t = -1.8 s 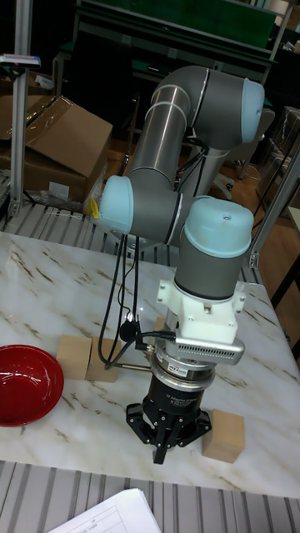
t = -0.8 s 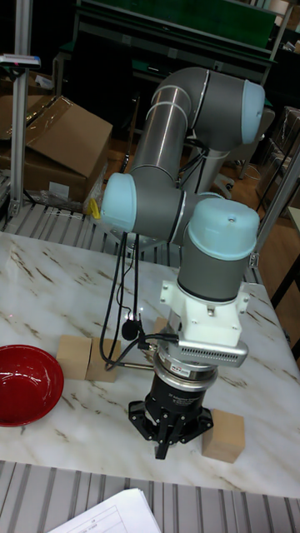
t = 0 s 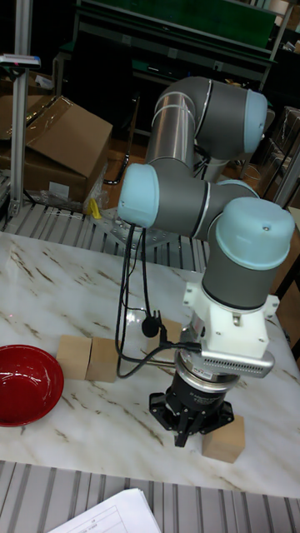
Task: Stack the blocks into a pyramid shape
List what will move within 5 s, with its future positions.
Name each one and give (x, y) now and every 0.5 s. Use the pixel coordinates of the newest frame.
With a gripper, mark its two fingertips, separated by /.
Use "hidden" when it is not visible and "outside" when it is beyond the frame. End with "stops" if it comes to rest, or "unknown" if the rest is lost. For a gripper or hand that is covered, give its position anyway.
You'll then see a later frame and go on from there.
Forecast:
black two-finger gripper: (177, 445)/(181, 446) (188, 443)/(192, 444) (199, 440)/(204, 441) (204, 441)/(208, 442) (208, 444)/(212, 445) (211, 446)/(216, 448) (208, 438)/(212, 440) (204, 430)/(208, 432) (212, 431)/(216, 432) (220, 431)/(224, 433) (223, 432)/(227, 434)

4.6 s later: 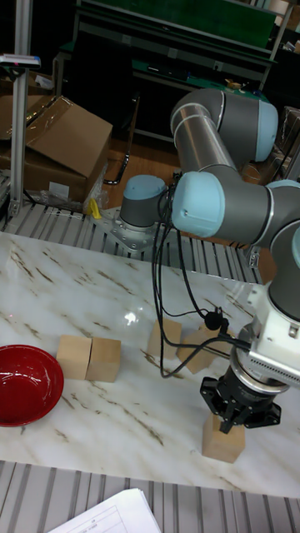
black two-finger gripper: (221, 431)/(225, 433) (223, 432)/(227, 434) (224, 433)/(229, 435) (224, 432)/(229, 434) (223, 428)/(227, 430) (225, 426)/(229, 428) (227, 423)/(231, 426) (228, 422)/(232, 424) (223, 421)/(228, 423) (218, 420)/(223, 423) (217, 420)/(226, 422)

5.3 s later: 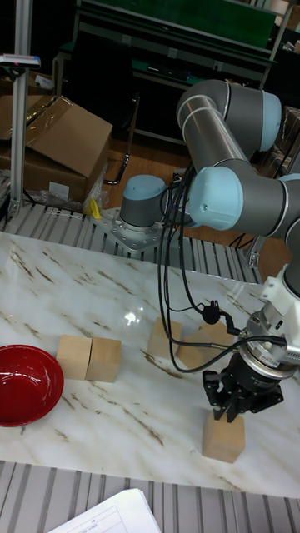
black two-finger gripper: (217, 419)/(229, 422) (214, 419)/(239, 425) (211, 420)/(249, 428) (208, 420)/(255, 431) (208, 424)/(252, 435) (207, 428)/(250, 439) (205, 431)/(249, 442) (203, 434)/(247, 445) (205, 436)/(246, 447) (207, 438)/(245, 449) (208, 439)/(245, 450)

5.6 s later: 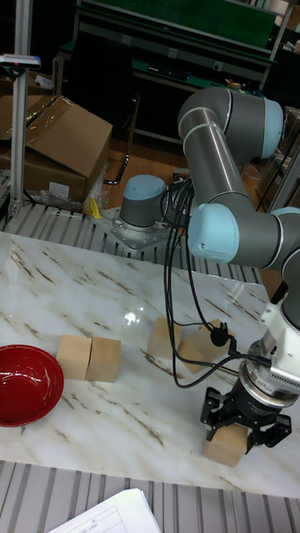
wooden block: (226, 439) (227, 440) (229, 441) (231, 444) (234, 456) (237, 467) (235, 467) (232, 467) (219, 453) (203, 435) (202, 427)
black two-finger gripper: (209, 440)/(246, 453) (211, 443)/(248, 450) (214, 446)/(251, 447) (218, 451)/(253, 446) (227, 467)/(247, 449) (237, 482)/(242, 453) (239, 483)/(242, 452) (242, 483)/(241, 451) (229, 470)/(228, 438) (212, 454)/(212, 422) (211, 446)/(212, 415)

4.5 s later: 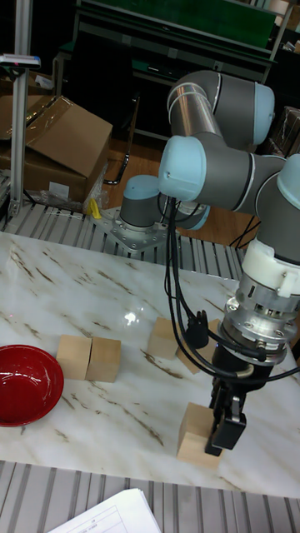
wooden block: (203, 435) (202, 427) (202, 419) (200, 408) (192, 381) (178, 382) (174, 387) (179, 391) (176, 389) (171, 385) (166, 386)
black two-finger gripper: (212, 454)/(212, 422) (211, 446)/(212, 415) (210, 438)/(212, 408) (207, 427)/(210, 398) (197, 400)/(201, 373) (186, 401)/(188, 374) (183, 406)/(184, 378) (187, 412)/(188, 383) (184, 408)/(186, 379) (179, 404)/(181, 375) (174, 405)/(176, 376)

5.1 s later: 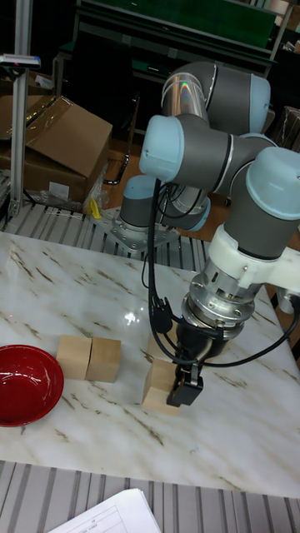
wooden block: (165, 386) (169, 388) (172, 390) (175, 392) (177, 392) (177, 392) (176, 390) (174, 384) (171, 375) (168, 366) (160, 363)
black two-finger gripper: (173, 405)/(175, 377) (176, 406)/(178, 378) (180, 408)/(182, 379) (183, 409)/(185, 380) (185, 410)/(186, 380) (185, 410)/(187, 380) (183, 408)/(185, 379) (181, 401)/(183, 373) (178, 391)/(180, 364) (175, 381)/(177, 355) (167, 376)/(169, 351)

